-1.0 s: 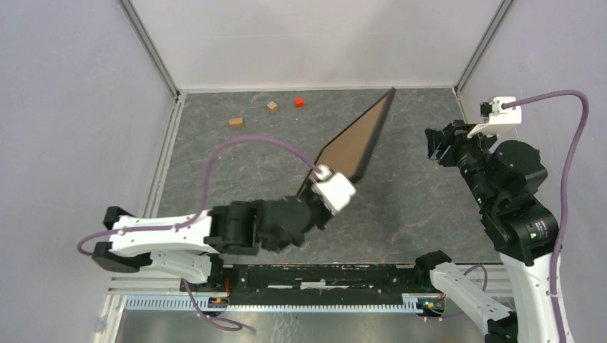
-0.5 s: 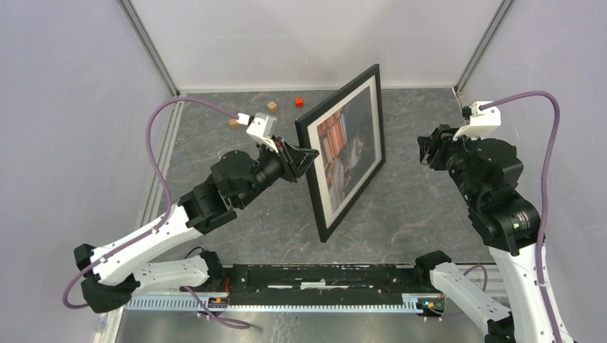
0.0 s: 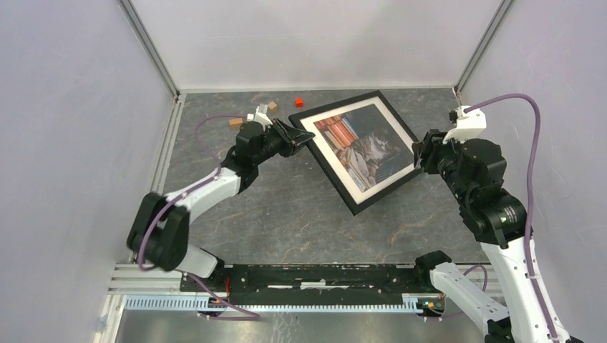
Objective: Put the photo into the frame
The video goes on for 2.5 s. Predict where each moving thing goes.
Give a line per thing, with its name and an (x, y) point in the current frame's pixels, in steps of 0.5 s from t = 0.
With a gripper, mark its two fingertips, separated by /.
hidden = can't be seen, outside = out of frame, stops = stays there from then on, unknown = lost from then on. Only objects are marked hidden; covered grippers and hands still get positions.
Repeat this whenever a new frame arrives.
black picture frame with cat photo: (363, 148) (380, 159) (341, 175) (311, 187) (309, 190) (307, 191)
robot's left gripper: (313, 137)/(314, 135) (329, 152)/(330, 150) (285, 170)/(286, 168) (244, 192)/(247, 189) (219, 173)/(240, 159) (229, 128)/(246, 144)
robot's right gripper: (414, 142)/(431, 141) (409, 149)/(425, 148) (403, 155)/(419, 154) (396, 160)/(412, 158) (392, 165)/(415, 158) (386, 176)/(412, 158)

